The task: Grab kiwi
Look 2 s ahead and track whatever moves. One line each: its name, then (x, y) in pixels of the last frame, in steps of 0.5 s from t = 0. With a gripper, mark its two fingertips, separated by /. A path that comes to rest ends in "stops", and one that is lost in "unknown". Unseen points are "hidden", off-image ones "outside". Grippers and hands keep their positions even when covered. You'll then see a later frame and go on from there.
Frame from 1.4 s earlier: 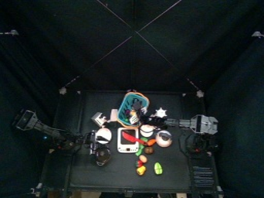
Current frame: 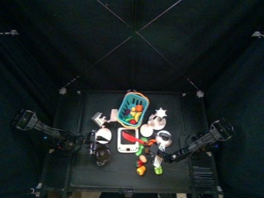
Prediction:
right gripper: (149, 162)/(152, 146) (147, 158)/(151, 145) (146, 155)/(150, 145) stops

